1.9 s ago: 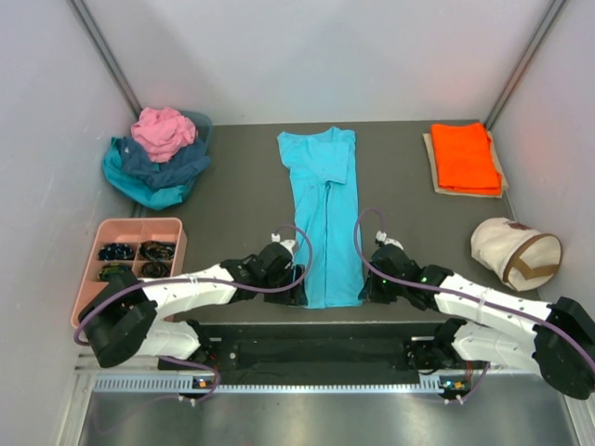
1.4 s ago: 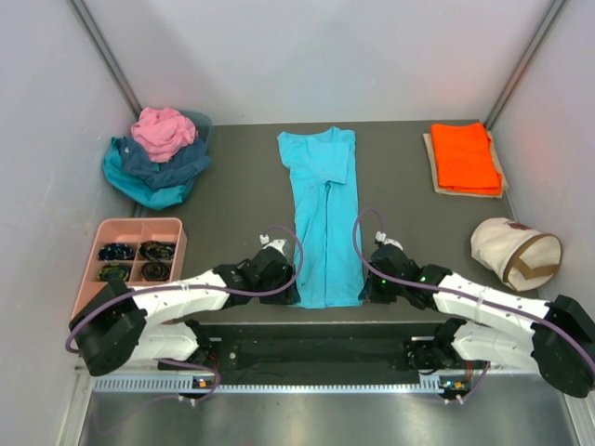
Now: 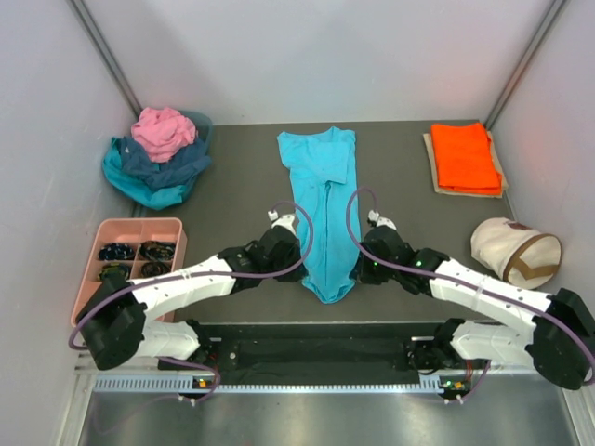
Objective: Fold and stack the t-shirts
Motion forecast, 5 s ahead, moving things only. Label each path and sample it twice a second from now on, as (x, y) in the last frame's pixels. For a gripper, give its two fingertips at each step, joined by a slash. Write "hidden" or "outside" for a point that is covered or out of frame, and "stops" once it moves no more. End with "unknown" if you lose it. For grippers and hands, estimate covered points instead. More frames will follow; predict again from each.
turquoise t-shirt: (324, 209) (323, 200) (323, 192) (323, 188) (323, 186) stops
robot's left gripper: (306, 273)/(306, 273) (299, 248)/(299, 248) (311, 219)/(311, 219) (304, 206)/(304, 206) (303, 196)/(303, 196) (297, 193)/(297, 193) (298, 194)/(298, 194) (299, 191)/(299, 191) (299, 190)/(300, 189) (264, 184)/(288, 178) (247, 195)/(273, 186)
robot's right gripper: (352, 275)/(352, 275) (351, 244)/(351, 244) (354, 222)/(354, 222) (353, 204)/(353, 204) (355, 192)/(355, 192) (357, 191)/(357, 191) (359, 190)/(359, 190) (358, 188)/(358, 188) (360, 186)/(361, 187) (370, 182)/(381, 186) (330, 186)/(352, 191)

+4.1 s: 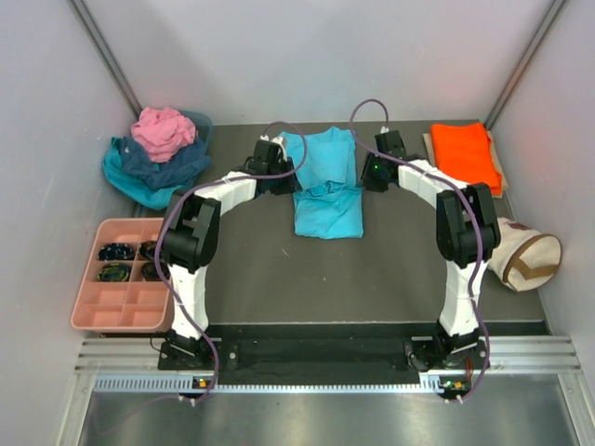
robot's left gripper: (294, 190)/(301, 189) (259, 183)/(283, 176) (246, 200)/(272, 191) (246, 208)/(272, 198) (246, 208)/(272, 198) (246, 209)/(272, 199) (272, 223)/(298, 218) (280, 235)/(303, 232) (291, 232)/(301, 230) (300, 229)/(304, 229) (302, 229)/(302, 229)
robot's right gripper: (359, 185)/(366, 188) (371, 183)/(383, 187) (319, 190)/(341, 194) (302, 196)/(322, 201) (296, 184)/(316, 189) (310, 165)/(330, 169) (345, 179)/(370, 184) (351, 230)/(375, 236) (348, 227)/(369, 233) (350, 228)/(364, 232) (357, 235)/(357, 235)

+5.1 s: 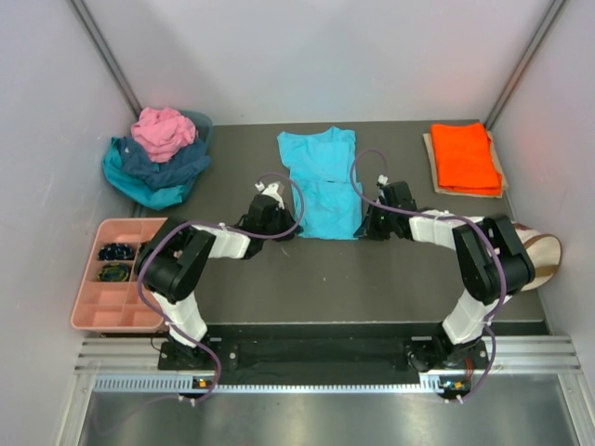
turquoise t-shirt: (323, 183) (315, 192) (311, 205) (310, 199) (309, 192) (310, 184) (309, 183) (308, 181) (307, 177) stops
robot's left gripper: (302, 230)/(302, 230) (291, 244)/(291, 244) (284, 257)/(284, 257) (281, 247)/(281, 247) (280, 214)/(280, 214) (284, 178)/(284, 178) (280, 167)/(280, 167) (278, 164)/(278, 164) (278, 156)/(278, 156) (255, 164)/(272, 153) (239, 166)/(257, 152)
robot's right gripper: (356, 235)/(356, 235) (356, 237)/(356, 237) (355, 257)/(355, 257) (351, 244)/(351, 244) (341, 207)/(341, 207) (340, 164)/(340, 164) (334, 160)/(334, 160) (337, 159)/(337, 159) (335, 152)/(335, 152) (343, 147)/(352, 153) (366, 142)/(379, 152)

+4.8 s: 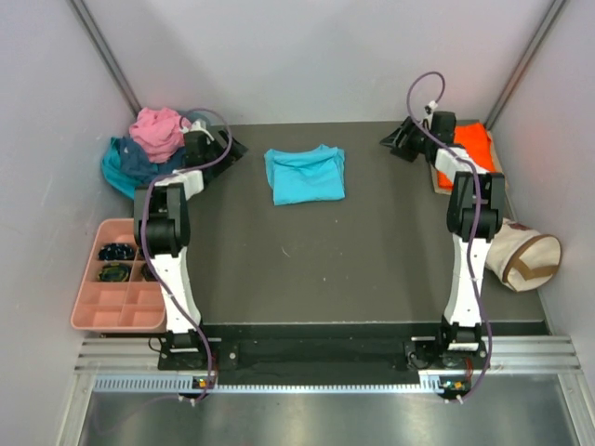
robot's left gripper: (230, 164)/(248, 149) (261, 172)/(283, 162) (292, 184)/(314, 179) (300, 183)/(322, 178) (300, 184)/(321, 179) (299, 185)/(321, 180) (301, 181)/(323, 176) (300, 170)/(322, 165) (294, 165)/(316, 159) (285, 156)/(305, 149) (284, 156)/(303, 148)
robot's right gripper: (378, 143)/(387, 151) (339, 150)/(355, 159) (305, 156)/(320, 163) (301, 153)/(314, 162) (304, 146)/(315, 156) (325, 132)/(338, 143) (342, 140)/(360, 149) (323, 161)/(339, 169) (321, 167)/(337, 176) (324, 188)/(341, 198) (311, 201)/(326, 214)

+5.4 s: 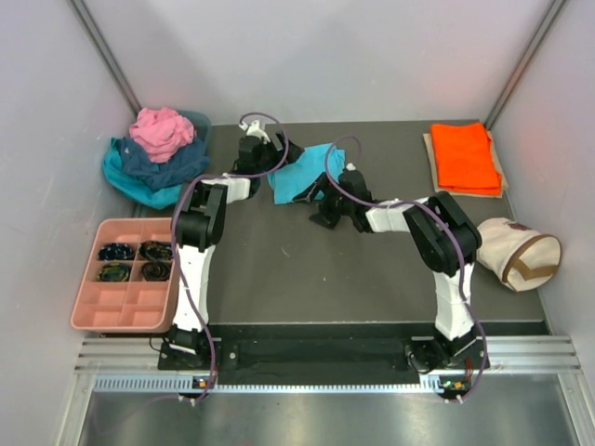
turquoise t-shirt: (307, 174) (306, 174) (303, 173) (302, 173) (305, 184) (314, 209) (339, 219) (345, 220) (345, 220) (343, 217) (342, 215)
robot's left gripper: (283, 157)/(302, 149) (277, 159)/(295, 151) (263, 169)/(283, 160) (261, 171)/(281, 162) (253, 174)/(274, 164) (239, 160)/(262, 151) stops
robot's right gripper: (294, 200)/(310, 217) (298, 185)/(312, 204) (296, 176)/(310, 196) (309, 194)/(309, 194) (319, 203)/(319, 203) (343, 226)/(343, 226) (376, 225)/(376, 225) (373, 219)/(400, 217) (366, 222)/(387, 234) (361, 212)/(375, 225) (357, 207)/(375, 218)

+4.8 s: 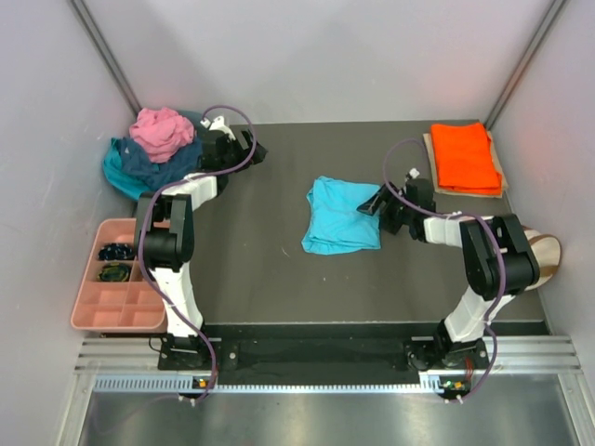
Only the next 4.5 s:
turquoise t-shirt: (342, 216) (342, 215) (341, 215) (334, 215) (328, 215) (327, 213) (332, 208) (352, 192) (385, 177) (414, 164)
robot's left gripper: (244, 160)/(266, 151) (245, 160)/(267, 151) (246, 160)/(267, 150) (246, 160)/(267, 150) (247, 161)/(268, 151) (247, 160)/(268, 151) (248, 163)/(269, 153) (251, 165)/(271, 154) (252, 165)/(271, 154) (256, 173)/(274, 161)
robot's right gripper: (360, 209)/(374, 221) (362, 211)/(384, 220) (360, 215)/(381, 221) (346, 215)/(362, 222) (346, 217)/(358, 227) (350, 216)/(355, 221) (352, 214)/(352, 215) (374, 175)/(374, 176) (415, 170)/(415, 170) (434, 148)/(434, 148)

